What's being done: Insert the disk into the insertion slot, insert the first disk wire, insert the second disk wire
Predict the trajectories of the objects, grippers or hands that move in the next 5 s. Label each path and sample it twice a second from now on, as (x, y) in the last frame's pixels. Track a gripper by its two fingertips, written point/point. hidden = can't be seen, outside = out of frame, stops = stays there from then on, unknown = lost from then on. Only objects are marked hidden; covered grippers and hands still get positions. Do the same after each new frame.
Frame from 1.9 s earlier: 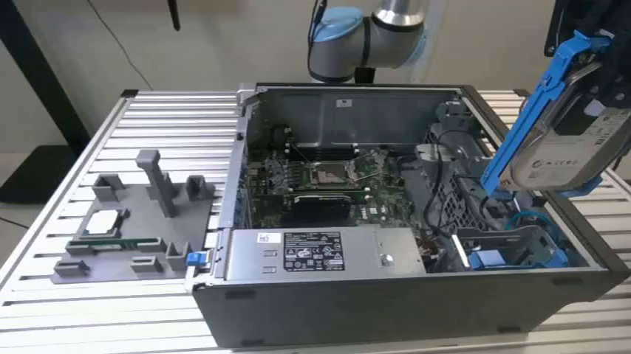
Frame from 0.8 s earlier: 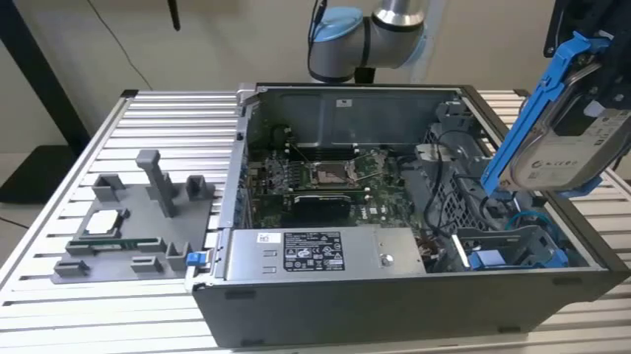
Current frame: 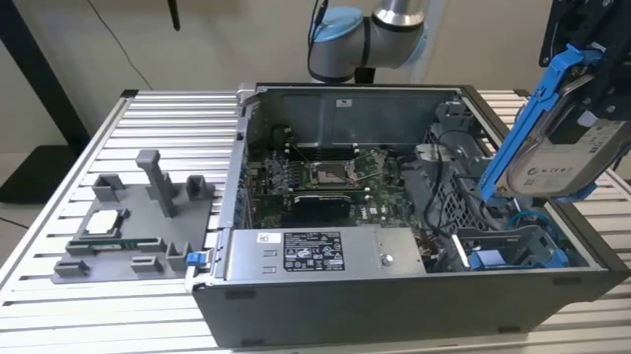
hard disk in blue caddy: (573, 132) (570, 140) (567, 149) (563, 156) (559, 163) (555, 170) (552, 174) (549, 174) (547, 176) (544, 179) (541, 184)
gripper: (552, 132)/(552, 132) (549, 140)/(549, 140) (547, 149)/(547, 149) (545, 158)/(545, 158) (544, 165)/(544, 165) (540, 171)/(540, 171) (537, 175)/(537, 175) (537, 175)/(537, 175) (532, 174)/(532, 174) (528, 176)/(528, 176) (528, 181)/(528, 181)

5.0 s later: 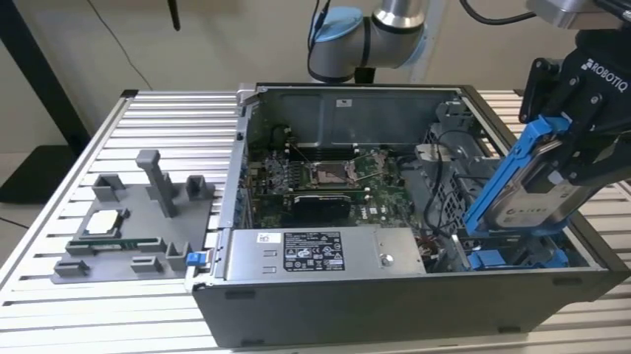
hard disk in blue caddy: (541, 184) (540, 190) (537, 195) (533, 202) (530, 207) (527, 212) (524, 217) (521, 221) (518, 225) (512, 235) (504, 247)
gripper: (528, 181)/(528, 181) (528, 185)/(528, 185) (527, 190)/(527, 190) (524, 195)/(524, 195) (521, 199)/(521, 199) (518, 203)/(518, 203) (514, 209)/(514, 209) (510, 214)/(510, 214) stops

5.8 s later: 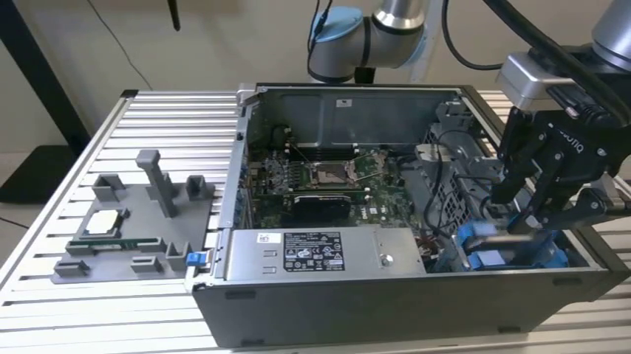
gripper: (496, 179)/(536, 244) (498, 177)/(539, 241) (500, 173)/(542, 237) (500, 168)/(542, 232) (496, 162)/(536, 223) (495, 154)/(533, 214) (493, 148)/(530, 205) (492, 144)/(528, 200) (492, 147)/(529, 202) (492, 153)/(531, 206) (489, 153)/(527, 206)

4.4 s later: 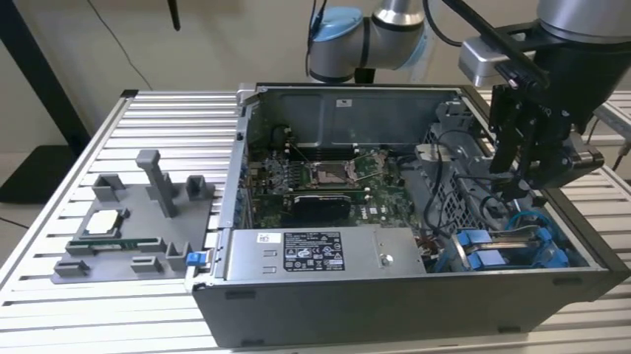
black disk wire: (475, 181) (475, 181) (475, 181) (475, 181) (475, 181) (476, 181) (478, 181) (481, 181) (483, 181) stops
gripper: (492, 152)/(531, 206) (489, 153)/(527, 206) (488, 154)/(526, 206) (502, 186)/(502, 186) (502, 186)/(502, 186) (503, 187)/(503, 187) (506, 188)/(506, 188) (510, 190)/(510, 190) (513, 192)/(513, 192) (517, 194)/(517, 194) (521, 196)/(521, 196)

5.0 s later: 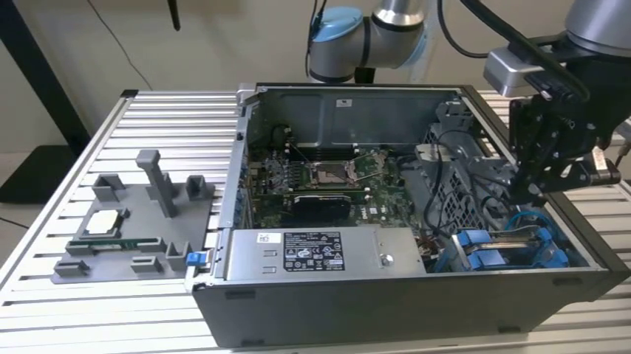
gripper: (521, 196)/(521, 196) (523, 197)/(523, 197) (525, 199)/(525, 199) (525, 199)/(525, 199) (525, 201)/(525, 201) (524, 203)/(524, 203) (525, 205)/(525, 205) stops

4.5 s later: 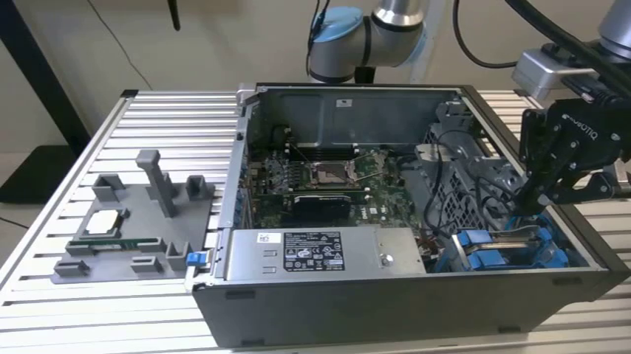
gripper: (527, 207)/(527, 207) (528, 208)/(528, 208) (529, 211)/(529, 211) (528, 213)/(528, 213) (528, 215)/(528, 215) (530, 217)/(530, 217) (530, 217)/(530, 217) (530, 217)/(530, 217) (529, 219)/(529, 219) (528, 223)/(528, 223) (527, 224)/(527, 224)

